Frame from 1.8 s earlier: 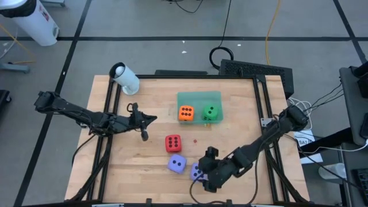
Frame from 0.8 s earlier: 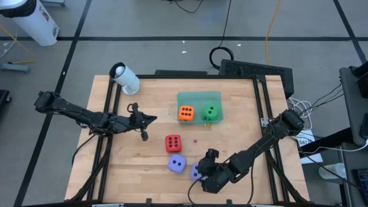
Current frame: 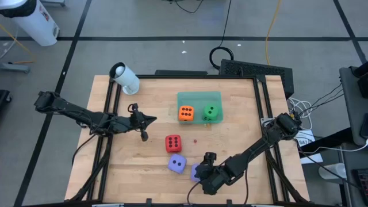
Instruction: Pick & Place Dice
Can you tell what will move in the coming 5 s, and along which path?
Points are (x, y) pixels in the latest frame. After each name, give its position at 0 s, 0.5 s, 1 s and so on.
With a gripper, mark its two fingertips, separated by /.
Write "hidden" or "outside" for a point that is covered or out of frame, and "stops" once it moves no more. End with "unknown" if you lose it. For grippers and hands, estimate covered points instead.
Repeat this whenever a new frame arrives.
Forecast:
purple die: (199, 172) (198, 171) (195, 160) (195, 112) (190, 95) (187, 99) (191, 99) (195, 100) stops
robot's left gripper: (156, 117)/(157, 118) (157, 117)/(157, 118) (159, 117)/(159, 118) (159, 113)/(159, 114) (159, 109)/(159, 110) (158, 107)/(159, 108) (159, 106)/(159, 107) (159, 106)/(159, 107) (160, 110)/(161, 110) (166, 106)/(167, 106) (171, 106)/(171, 107)
robot's right gripper: (200, 182)/(201, 165) (199, 179)/(199, 164) (197, 167)/(198, 151) (194, 116)/(198, 102) (189, 98)/(190, 85) (187, 106)/(187, 94) (186, 105)/(185, 91) (183, 100)/(183, 86) (199, 89)/(199, 87) (205, 94)/(206, 93) (204, 98)/(204, 98)

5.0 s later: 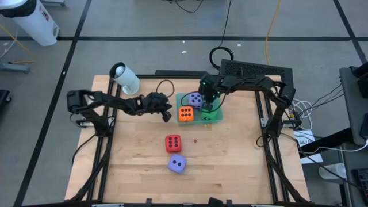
purple die: (195, 101) (189, 101) (186, 101) stops
robot's left gripper: (171, 106)/(171, 107) (177, 107)/(177, 107) (176, 105)/(177, 105) (171, 102)/(171, 102) (156, 98)/(156, 98) (156, 100)/(157, 101) stops
robot's right gripper: (204, 98)/(204, 98) (195, 101)/(195, 101) (194, 101)/(194, 101) (196, 92)/(196, 92) (205, 99)/(205, 99) (206, 112)/(206, 112) (191, 119)/(191, 115) (173, 136)/(173, 125) (171, 146)/(169, 131) (172, 150)/(170, 135) (173, 149)/(171, 134)

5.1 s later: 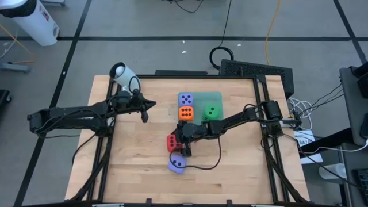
red die: (175, 143) (177, 129) (185, 109) (197, 94) (198, 97) (197, 99) (198, 99) (198, 99) (198, 99) (198, 99) (195, 100)
robot's left gripper: (156, 103)/(156, 103) (156, 103)/(156, 103) (156, 103)/(156, 103) (156, 103)/(156, 104) (156, 103)/(156, 104) (156, 103)/(156, 104) (156, 103)/(156, 104) (156, 105)/(157, 105) (160, 108)/(160, 109) (164, 108)/(165, 108) (168, 107)/(168, 108)
robot's right gripper: (173, 150)/(172, 135) (171, 144)/(169, 130) (186, 107)/(187, 92) (196, 99)/(197, 86) (195, 102)/(195, 90) (193, 103)/(194, 89) (191, 100)/(193, 86) (201, 92)/(202, 89) (208, 98)/(208, 98) (213, 101)/(213, 101) (207, 107)/(207, 107)

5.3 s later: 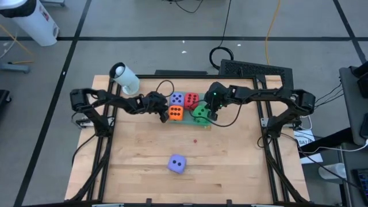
purple die: (177, 100) (177, 100) (180, 103) (182, 105) (183, 105) (183, 106) stops
red die: (191, 101) (191, 101) (196, 105) (200, 109) (201, 109) (200, 110) (200, 111) (200, 111) (198, 111) (196, 110) (199, 110)
green die: (200, 114) (200, 115) (202, 119) (204, 122) (204, 122) (198, 123) (195, 124) (195, 125) stops
orange die: (176, 113) (176, 113) (178, 116) (181, 118) (181, 118) (180, 119) stops
translucent green tray: (191, 109) (191, 109) (193, 112) (195, 114) stops
robot's right gripper: (204, 108)/(204, 108) (201, 110)/(201, 110) (196, 112)/(196, 112) (194, 111)/(194, 111) (211, 114)/(211, 114) (201, 124)/(201, 124) (195, 121)/(195, 121) (206, 115)/(206, 115) (206, 114)/(206, 114) (203, 116)/(203, 116) (207, 114)/(207, 114)

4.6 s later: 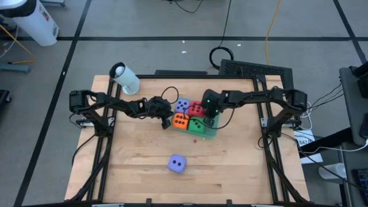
robot's right gripper: (203, 114)/(203, 114) (207, 115)/(207, 115) (205, 116)/(205, 116) (207, 116)/(207, 116) (213, 117)/(213, 117) (208, 126)/(208, 126) (209, 126)/(209, 126) (212, 126)/(212, 126) (215, 112)/(215, 112) (215, 141)/(215, 141) (214, 142)/(214, 142)

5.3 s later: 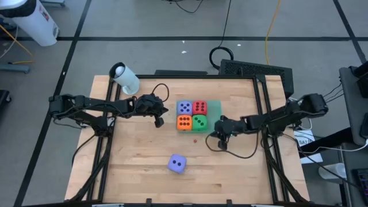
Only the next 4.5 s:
purple die: (177, 164) (177, 164) (177, 164) (177, 164) (177, 164) (183, 162) (192, 159) (202, 155) (206, 154) (206, 154)
robot's left gripper: (168, 110)/(168, 110) (168, 110)/(168, 111) (169, 115)/(169, 116) (165, 132)/(164, 133) (160, 159)/(160, 160) (170, 166)/(169, 167) (189, 162)/(188, 163) (195, 156)/(195, 157) (175, 139)/(175, 140) (160, 114)/(160, 114)
robot's right gripper: (210, 135)/(210, 135) (206, 132)/(206, 132) (203, 136)/(203, 136) (203, 136)/(203, 136) (205, 146)/(205, 146) (205, 146)/(205, 146) (213, 149)/(213, 149) (215, 148)/(215, 148) (213, 146)/(213, 142) (211, 145)/(210, 130)

